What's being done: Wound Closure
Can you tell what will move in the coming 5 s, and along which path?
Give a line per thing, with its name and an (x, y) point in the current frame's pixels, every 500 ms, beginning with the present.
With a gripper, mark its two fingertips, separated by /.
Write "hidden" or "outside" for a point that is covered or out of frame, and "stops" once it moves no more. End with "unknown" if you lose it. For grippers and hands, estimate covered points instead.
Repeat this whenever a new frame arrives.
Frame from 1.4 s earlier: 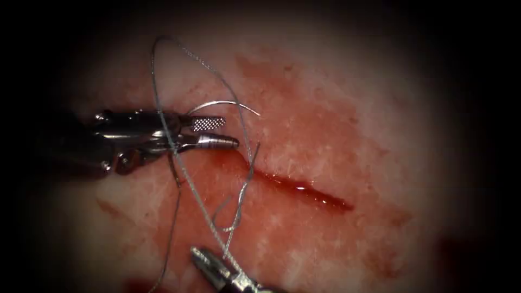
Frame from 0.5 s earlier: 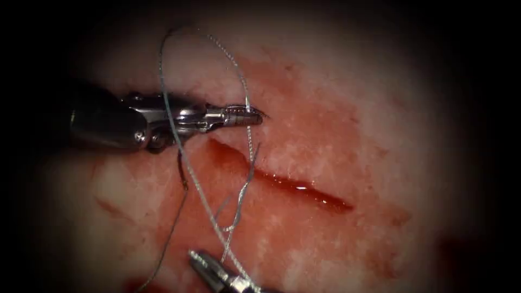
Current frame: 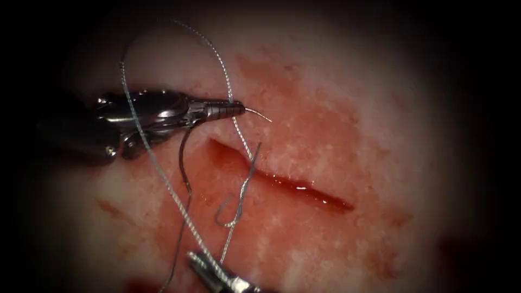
braided suture thread: (193, 159) (208, 160) (223, 162) (227, 163) (222, 164) (217, 165) (218, 168) (255, 163) (242, 163) (255, 167) (268, 170)
left gripper: (243, 107)/(245, 110) (260, 67)/(262, 70) (277, 27)/(278, 31) (282, 11)/(283, 15) (280, 13)/(280, 17) (277, 14)/(278, 18) (265, 14)/(266, 19) (249, 2)/(249, 6) (262, 6)/(262, 10) (288, 4)/(289, 9) (314, 3)/(315, 7)
right gripper: (187, 256)/(191, 252) (189, 250)/(193, 246) (191, 244)/(195, 240) (191, 249)/(195, 245) (190, 262)/(194, 258) (189, 275)/(193, 271) outside outside outside outside outside

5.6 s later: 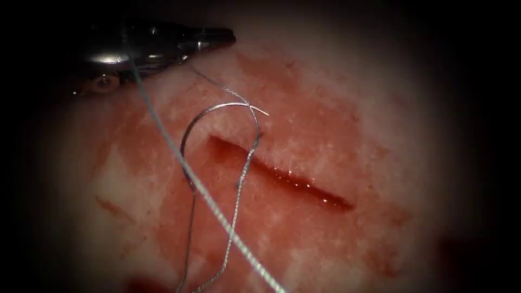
curved suture needle: (208, 130) (208, 130) (208, 130) (208, 130) (204, 116) (210, 101) (184, 96) (154, 119) (189, 130) (187, 137) (186, 137)
braided suture thread: (213, 183) (197, 189) (183, 184) (178, 173) (169, 171) (171, 176) (166, 174) (166, 173) stops
left gripper: (234, 34)/(235, 39) (214, 53)/(216, 59) (220, 43)/(221, 50) (248, 51)/(249, 59) (247, 63)/(250, 69) (226, 71)/(230, 77) (221, 60)/(224, 66) (216, 40)/(219, 46) (210, 37)/(213, 42) (216, 45)/(219, 51) (223, 58)/(227, 64)
right gripper: outside (358, 292)/(365, 277) (273, 204)/(290, 144) (217, 146)/(222, 128) (197, 121)/(201, 114) (204, 96)/(208, 90) (186, 90)/(190, 84) (155, 114)/(159, 107) (200, 133)/(204, 125) (185, 108)/(190, 100) (191, 91)/(196, 84)

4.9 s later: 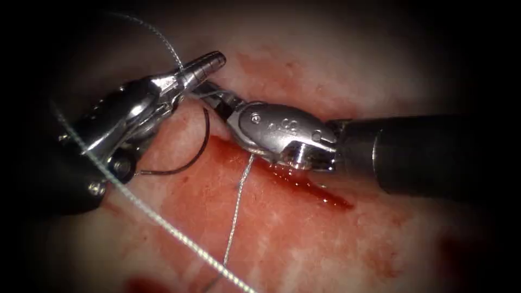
curved suture needle: (186, 138) (186, 137) (186, 136) (186, 136) (186, 136) (185, 134) (180, 132) (175, 131) (162, 133) (147, 147) (147, 148)
braided suture thread: (167, 169) (177, 172) (186, 174) (196, 177) (199, 185) (200, 188) (197, 187) (194, 186) (184, 187) (152, 194) (148, 198)
left gripper: (221, 55)/(225, 61) (231, 72)/(234, 78) (240, 89)/(243, 94) (249, 106)/(252, 111) (250, 128)/(253, 134) (246, 138)/(249, 144) (241, 138)/(245, 143) (237, 136)/(240, 141) (224, 140)/(227, 145) (201, 177)/(204, 182) (196, 207)/(200, 213)
right gripper: (188, 86)/(194, 80) (203, 109)/(207, 101) (218, 131)/(220, 123) (234, 153)/(233, 145) (243, 213)/(212, 177) (265, 241)/(222, 212) (262, 249)/(230, 231) (253, 254)/(236, 244) (251, 228)/(246, 224) (264, 144)/(260, 139) (279, 122)/(276, 117)

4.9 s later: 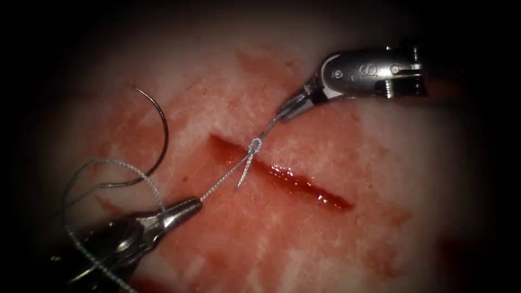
braided suture thread: (143, 197) (166, 200) (168, 200) (176, 201) (184, 199) (198, 183) (204, 175) (202, 178) (228, 174) (255, 171) (258, 181)
left gripper: (199, 200)/(202, 206) (188, 236)/(191, 242) (182, 246)/(185, 251) (164, 266)/(167, 272) (160, 264)/(163, 271) (167, 228)/(171, 234) (184, 175)/(187, 181) (206, 121)/(209, 127) (236, 93)/(238, 99) (261, 84)/(262, 90) (258, 118)/(258, 123)
right gripper: (278, 120)/(275, 116) (281, 127)/(278, 122) (282, 111)/(278, 106) (287, 105)/(284, 101) (289, 116)/(281, 86) (321, 134)/(317, 84) (302, 132)/(307, 88) (233, 118)/(247, 86) (221, 127)/(231, 106) (227, 138)/(233, 126) (252, 124)/(257, 116)

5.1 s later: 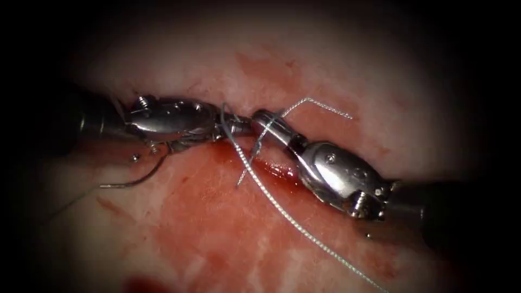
braided suture thread: (258, 182) (258, 183) (259, 185) (261, 183) (263, 181) (265, 180) (265, 183) (255, 181) (246, 181) (228, 166) (226, 162)
left gripper: (258, 124)/(258, 129) (253, 131)/(253, 137) (270, 129)/(270, 133) (278, 127)/(278, 132) (285, 125)/(285, 130) (291, 124)/(290, 129) (288, 128)/(287, 133) (277, 133)/(276, 139) (266, 128)/(265, 133) (250, 80)/(250, 87) (249, 59)/(250, 66)
right gripper: (252, 119)/(258, 112) (236, 122)/(266, 93) (266, 110)/(289, 103) (272, 107)/(288, 103) (278, 105)/(288, 103) (283, 103)/(288, 103) (288, 103)/(292, 103) (278, 85)/(283, 85) (253, 106)/(258, 103) (240, 136)/(246, 132) (233, 158)/(238, 153)

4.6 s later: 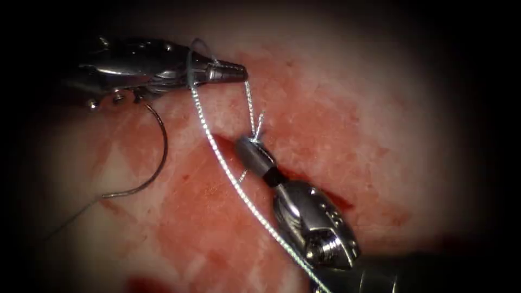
left gripper: (247, 71)/(247, 77) (249, 57)/(251, 63) (252, 42)/(254, 49) (255, 32)/(258, 38) (262, 36)/(264, 43) (266, 39)/(267, 45) (267, 31)/(268, 38) (258, 23)/(260, 29) (250, 13)/(252, 20) (253, 6)/(255, 12) (256, 7)/(258, 15)
right gripper: (238, 142)/(243, 138) (232, 162)/(237, 157) (225, 181)/(230, 176) (221, 198)/(225, 193) (221, 206)/(225, 200) (215, 214)/(219, 209) (213, 220)/(217, 215) (230, 233)/(245, 212) (263, 226)/(292, 183) (253, 165)/(281, 125) (205, 135)/(236, 97)

